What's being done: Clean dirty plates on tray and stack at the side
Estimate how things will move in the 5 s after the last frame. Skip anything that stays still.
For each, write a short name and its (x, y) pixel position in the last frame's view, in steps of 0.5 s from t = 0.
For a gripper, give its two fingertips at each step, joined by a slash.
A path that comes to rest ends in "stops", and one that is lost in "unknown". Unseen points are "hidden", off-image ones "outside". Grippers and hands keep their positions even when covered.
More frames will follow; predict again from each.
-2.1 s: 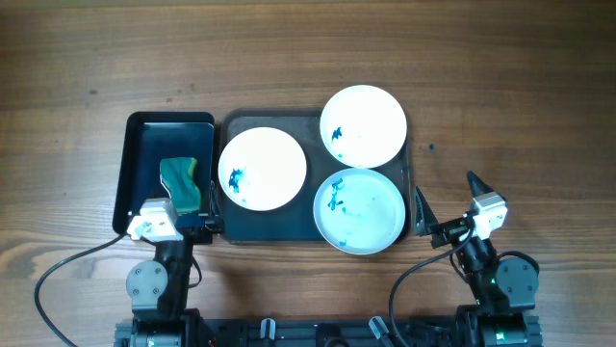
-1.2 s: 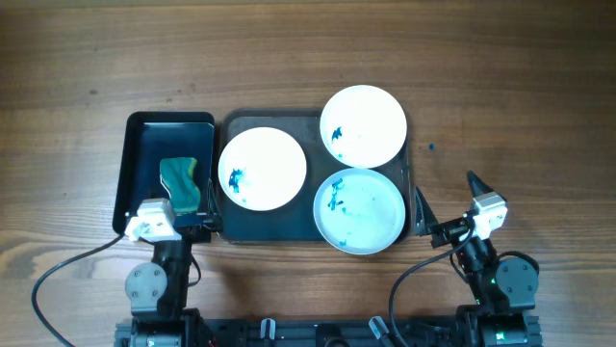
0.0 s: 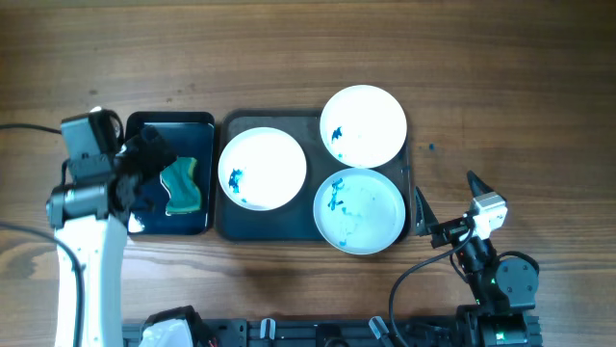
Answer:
green and yellow sponge: (181, 185) (181, 185) (181, 185) (181, 186) (180, 183) (175, 179) (207, 185) (264, 165) (269, 177) (269, 177) (265, 173)
robot's left gripper: (116, 172)/(160, 143) (137, 188)/(178, 162) (158, 193)/(189, 172) (172, 197)/(198, 181) (180, 194)/(182, 193) (163, 163)/(163, 163) (201, 179)/(201, 179) (264, 172)/(264, 172) stops
robot's right gripper: (417, 187)/(467, 172) (417, 187)/(467, 172) (417, 187)/(467, 172) (417, 187)/(467, 172) (417, 187)/(467, 172) (417, 187)/(467, 172) (417, 187)/(467, 172) (417, 187)/(467, 172) (417, 187)/(467, 172) (437, 182)/(491, 161) (402, 64)/(448, 40)

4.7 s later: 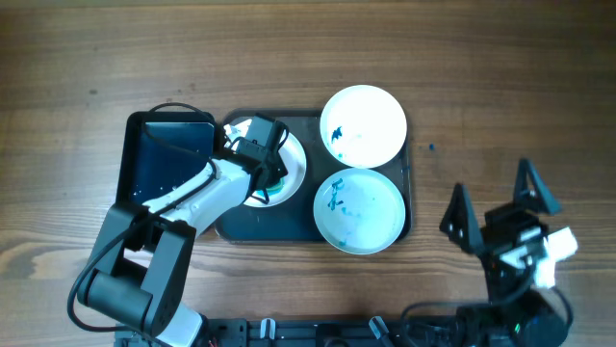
green and yellow sponge: (269, 176) (264, 172) (261, 170) (260, 168) (263, 169) (268, 171) (260, 172) (263, 170) (266, 169) (260, 170) (242, 161)
robot's left gripper: (265, 169)/(265, 169) (263, 168)/(263, 168) (255, 166)/(255, 166) (255, 166)/(255, 166) (262, 162)/(263, 162) (269, 167)/(269, 167) (257, 164)/(257, 164) (254, 175)/(254, 175) (258, 154)/(258, 154) (238, 177)/(238, 177) (221, 144)/(222, 144)
robot's right gripper: (462, 181)/(523, 158) (367, 57)/(384, 39) (295, 114)/(324, 101) (292, 150)/(307, 141) (300, 156)/(303, 154) (300, 153)/(301, 153) (300, 144)/(300, 144) (299, 141)/(300, 141) stops

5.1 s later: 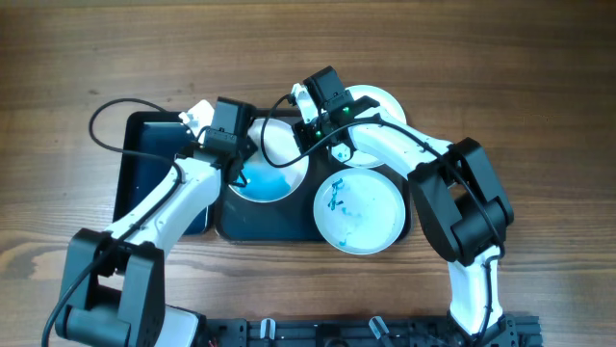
green and yellow sponge: (238, 158) (247, 162) (258, 162) (246, 160) (246, 160) (251, 161) (258, 165) (253, 152) (263, 160) (203, 159) (149, 160)
white plate with blue stain: (266, 160) (265, 159) (267, 162) (265, 160) (265, 161) (265, 161) (265, 164) (268, 158) (264, 164) (270, 138) (268, 109)
robot's left gripper: (230, 145)/(230, 145) (231, 153)/(231, 153) (253, 160)/(253, 160) (229, 153)/(230, 153) (249, 173)/(249, 173) (230, 134)/(230, 134) (249, 166)/(249, 166) (249, 147)/(249, 147) (264, 162)/(265, 162) (214, 129)/(214, 128) (129, 163)/(129, 163)
robot's right gripper: (298, 139)/(298, 139) (298, 139)/(298, 139) (298, 139)/(299, 139) (297, 139)/(297, 138) (297, 139)/(297, 139) (297, 139)/(298, 139) (296, 141)/(297, 141) (299, 138)/(299, 137) (298, 141)/(298, 141) (301, 121)/(301, 120) (288, 70)/(289, 70)

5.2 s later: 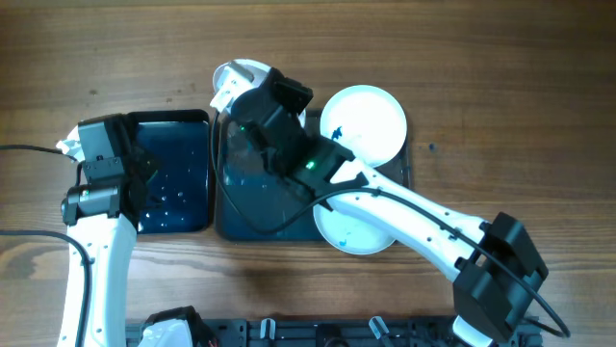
green and yellow sponge: (142, 162) (181, 145) (233, 134) (244, 147) (257, 159) (254, 159) (244, 143) (250, 145) (265, 159) (218, 148) (169, 141)
white plate with blue stain: (260, 100) (267, 142) (268, 159) (273, 153) (277, 153) (272, 149) (271, 151) (271, 151) (272, 153) (278, 139) (272, 119)
robot's left gripper: (129, 164)/(129, 164) (185, 151)/(185, 151) (240, 140)/(240, 140) (247, 153)/(247, 153) (267, 163)/(267, 163) (248, 160)/(249, 160) (238, 126)/(238, 126) (253, 148)/(253, 148) (273, 173)/(274, 173) (219, 146)/(219, 146) (161, 147)/(161, 147)
robot's right gripper: (275, 70)/(275, 70) (296, 101)/(296, 100) (297, 134)/(298, 134) (303, 127)/(304, 127) (307, 127)/(307, 126) (305, 126)/(306, 126) (304, 127)/(304, 127) (304, 127)/(304, 127) (304, 127)/(304, 127) (301, 120)/(301, 120) (283, 69)/(284, 69)

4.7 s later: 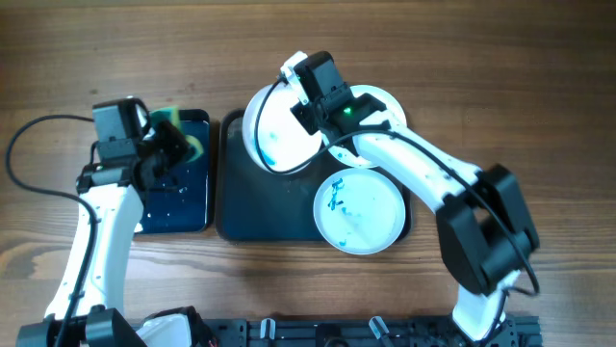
green and yellow sponge: (178, 135) (163, 145) (183, 140) (234, 129) (238, 149) (254, 161) (252, 165) (249, 169) (246, 173) (262, 176) (277, 178)
white plate with blue stain: (282, 129) (265, 112) (272, 131) (269, 161) (269, 155) (279, 157) (274, 158) (268, 160) stops
light blue stained plate: (359, 211) (359, 211) (359, 211) (359, 211) (359, 211) (359, 211) (363, 214) (367, 217) stops
robot's left gripper: (180, 140)/(181, 140) (159, 152)/(159, 151) (179, 149)/(180, 148) (238, 135)/(238, 135) (235, 148)/(235, 148) (254, 161)/(255, 161) (297, 184)/(297, 184) (278, 184)/(279, 184) (243, 173)/(243, 173) (246, 173)/(246, 173) (279, 180)/(279, 180)
robot's right gripper: (308, 97)/(309, 97) (268, 74)/(268, 73) (300, 96)/(301, 96) (296, 130)/(296, 130) (297, 127)/(297, 126) (300, 123)/(300, 123) (297, 117)/(297, 117) (299, 121)/(299, 121) (291, 130)/(297, 125) (291, 139)/(294, 135) (289, 132)/(289, 131)

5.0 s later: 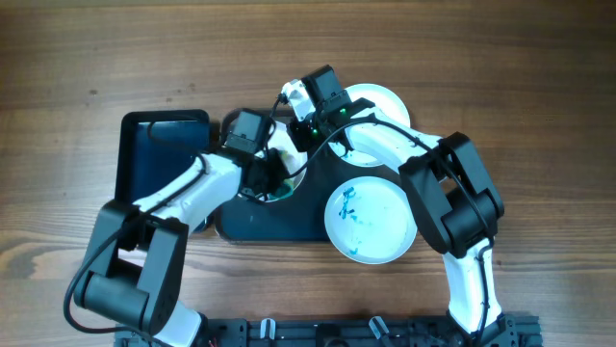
green and yellow sponge: (277, 178) (275, 179) (212, 154) hidden hidden hidden hidden (171, 161) stops
white plate with blue stain: (265, 159) (261, 160) (259, 147) (257, 128) (272, 98) (278, 79) (346, 66) (423, 61) (450, 88) (443, 108) (445, 108)
robot's left gripper: (279, 180)/(279, 180) (256, 185)/(256, 185) (214, 167)/(215, 167) (149, 145)/(149, 144) (152, 154)/(152, 154) (152, 154)/(152, 154) (153, 156)/(153, 156) (154, 157)/(154, 157) stops
robot's right gripper: (289, 132)/(289, 131) (288, 133)/(289, 132) (289, 131)/(289, 131) (284, 93)/(285, 93) (287, 63)/(288, 62) (277, 46)/(277, 46) (318, 55)/(318, 55) (479, 63)/(480, 63) (487, 109)/(487, 109) (474, 106)/(492, 114) (358, 94)/(386, 81)

